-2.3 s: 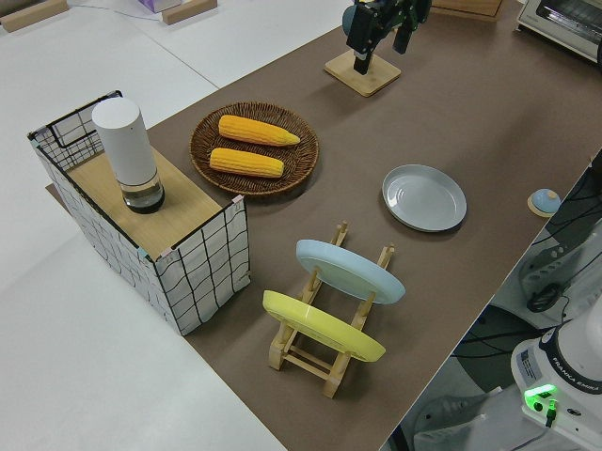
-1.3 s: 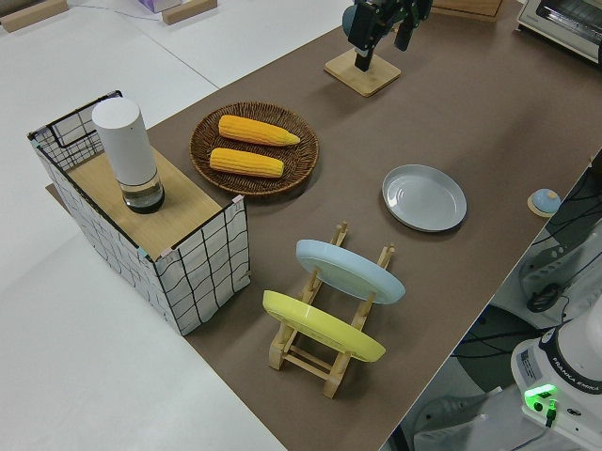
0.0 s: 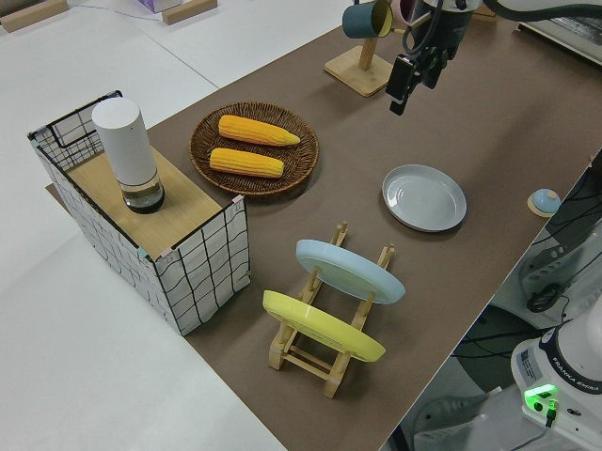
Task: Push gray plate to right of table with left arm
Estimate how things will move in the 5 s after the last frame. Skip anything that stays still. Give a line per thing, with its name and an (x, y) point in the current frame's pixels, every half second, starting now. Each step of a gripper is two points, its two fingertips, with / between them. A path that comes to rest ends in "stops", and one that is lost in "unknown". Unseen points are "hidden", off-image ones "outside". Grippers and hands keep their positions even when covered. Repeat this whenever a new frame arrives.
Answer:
gray plate: (424, 198) (424, 198) (424, 198) (424, 198) (424, 198) (424, 198) (425, 200) (427, 203) (434, 190) (444, 169) (458, 155)
black robot gripper: (397, 113)/(429, 87) (399, 159)/(428, 130) (399, 189)/(427, 157) (398, 211)/(425, 178) (396, 232)/(423, 198) (395, 239)/(420, 206) (398, 236)/(416, 213) (403, 230)/(410, 221) (413, 215)/(417, 210) (426, 194)/(430, 190) (443, 180)/(447, 175)

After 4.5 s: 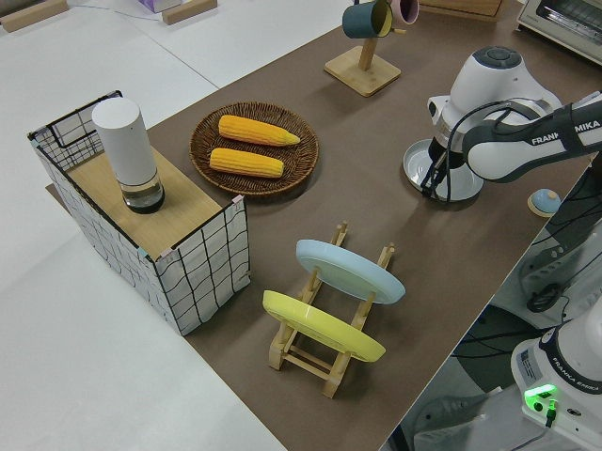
gray plate: (443, 170) (457, 156) (471, 142) (483, 128) (489, 117) (496, 106) (500, 98) stops
black robot gripper: (425, 195)/(429, 191) (442, 181)/(446, 176) (459, 166)/(463, 161) (475, 152)/(478, 147) (482, 140)/(486, 136) (490, 129)/(493, 124) (495, 121)/(499, 115) (491, 124)/(500, 111) (488, 126)/(501, 108) (484, 124)/(500, 102) (477, 115)/(494, 91)

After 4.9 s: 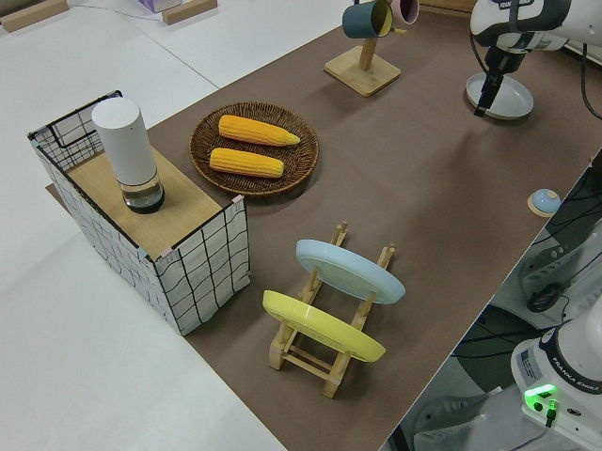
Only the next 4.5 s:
black robot gripper: (479, 116)/(495, 92) (469, 110)/(485, 85) (459, 103)/(476, 79) (445, 97)/(463, 72) (416, 91)/(433, 67) (387, 84)/(404, 61) (361, 94)/(384, 70) (336, 108)/(367, 81) (325, 107)/(361, 80) (334, 84)/(373, 58)

